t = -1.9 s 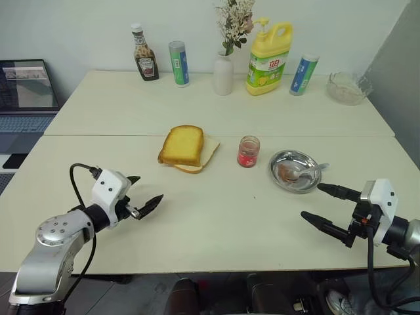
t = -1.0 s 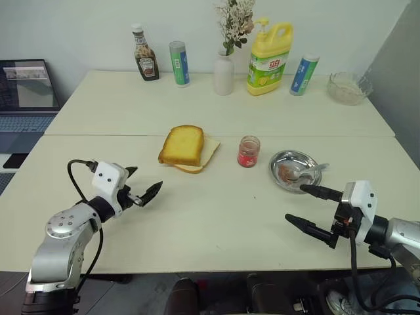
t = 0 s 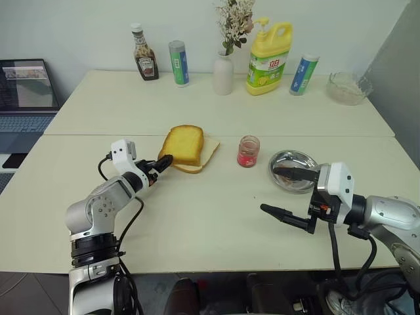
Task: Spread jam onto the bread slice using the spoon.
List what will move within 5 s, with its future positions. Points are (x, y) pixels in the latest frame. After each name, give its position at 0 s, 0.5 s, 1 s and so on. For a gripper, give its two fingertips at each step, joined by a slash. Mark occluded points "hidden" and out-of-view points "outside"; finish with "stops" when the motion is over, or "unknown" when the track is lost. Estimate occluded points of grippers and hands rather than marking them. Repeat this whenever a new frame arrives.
toasted bread slice: (182, 146) (184, 146) (180, 162) (198, 211) (202, 223) stops
left gripper: (164, 162)/(173, 156) (163, 159)/(163, 156) (161, 179)/(161, 176) (172, 226)/(174, 227) (168, 231)/(180, 239) (151, 209)/(168, 226) (197, 174)/(204, 212) (212, 176)/(213, 217) (216, 178)/(216, 219) stops
right gripper: (273, 170)/(260, 206) (272, 168)/(259, 203) (272, 171)/(261, 207) (275, 193)/(270, 232) (274, 199)/(270, 239) (281, 191)/(273, 227) (321, 166)/(300, 184) (342, 164)/(322, 159) (329, 163)/(318, 158) (316, 162)/(314, 157) (321, 158)/(320, 155)

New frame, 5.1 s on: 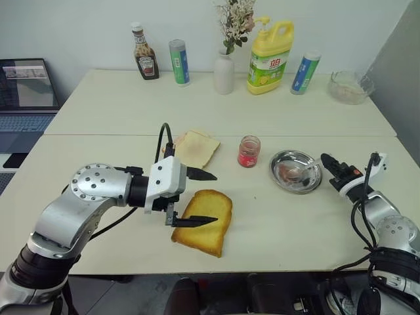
metal spoon: (306, 167) (299, 138) (262, 127) (254, 133) (252, 141) (251, 145) (252, 141) (253, 138) (254, 135) (257, 133) (259, 129)
left gripper: (218, 179)/(219, 219) (198, 154)/(213, 183) (199, 159)/(213, 188) (204, 160)/(218, 189) (208, 160)/(221, 189) (208, 160)/(222, 188) (209, 157)/(223, 184) (213, 151)/(228, 178) (203, 142)/(217, 169) (202, 145)/(215, 173) (205, 146)/(218, 175)
right gripper: (322, 157)/(322, 154) (317, 121)/(317, 117) (266, 111)/(266, 108) (251, 121)/(253, 117) (245, 130)/(248, 126) (246, 135)/(249, 130) (251, 129)/(253, 125) (256, 124)/(257, 120) (259, 121)/(260, 117) (266, 119)/(266, 116) (270, 114)/(272, 110)

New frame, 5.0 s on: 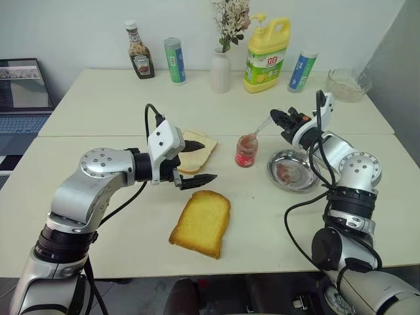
metal spoon: (259, 129) (260, 129) (262, 132) (242, 135) (206, 189) (203, 196) (201, 197) (204, 189) (213, 190) (209, 207) (212, 197)
left gripper: (205, 146)/(218, 175) (208, 147)/(220, 175) (208, 148)/(221, 175) (181, 165)/(194, 193) (160, 213)/(169, 247) (169, 203)/(178, 238) (174, 202)/(182, 237) (177, 200)/(184, 235) (176, 204)/(182, 240) (167, 209)/(173, 244) (170, 206)/(176, 241)
right gripper: (270, 114)/(272, 110) (276, 116)/(277, 112) (279, 121)/(280, 116) (259, 115)/(260, 111) (206, 167)/(208, 164) (196, 181)/(198, 176) (195, 184)/(197, 179) (202, 173)/(205, 168) (219, 169)/(220, 165) (215, 186)/(217, 183) (220, 176)/(221, 173)

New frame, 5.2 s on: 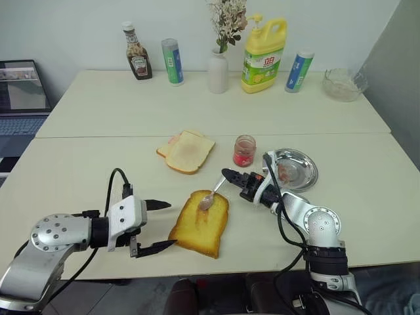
metal spoon: (213, 192) (209, 204) (212, 194) (213, 208) (219, 200) (242, 181) (310, 159) (314, 161) (314, 166) (314, 168) (310, 169)
left gripper: (172, 205)/(178, 240) (174, 205)/(180, 239) (176, 206)/(182, 241) (177, 206)/(183, 241) (182, 198)/(188, 233) (195, 185)/(202, 220) (234, 166)/(239, 204) (254, 166)/(258, 203) (255, 165)/(260, 201) (255, 163)/(260, 199) (253, 161)/(259, 197)
right gripper: (222, 172)/(223, 169) (216, 182)/(218, 179) (220, 175)/(222, 171) (220, 187)/(222, 184) (227, 178)/(229, 175) (252, 162)/(254, 158) (324, 146)/(325, 142) (327, 150)/(327, 147) (330, 158)/(317, 152) (334, 159)/(311, 158) (338, 152)/(311, 158)

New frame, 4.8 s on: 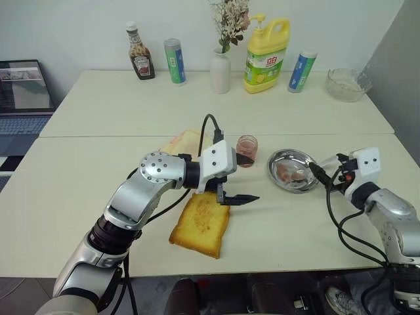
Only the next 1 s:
metal spoon: (314, 168) (305, 171) (307, 171)
left gripper: (255, 161)/(260, 198) (251, 160)/(257, 196) (167, 167)/(179, 195)
right gripper: (337, 154)/(309, 163) (339, 148)/(314, 151) (311, 169)/(293, 195)

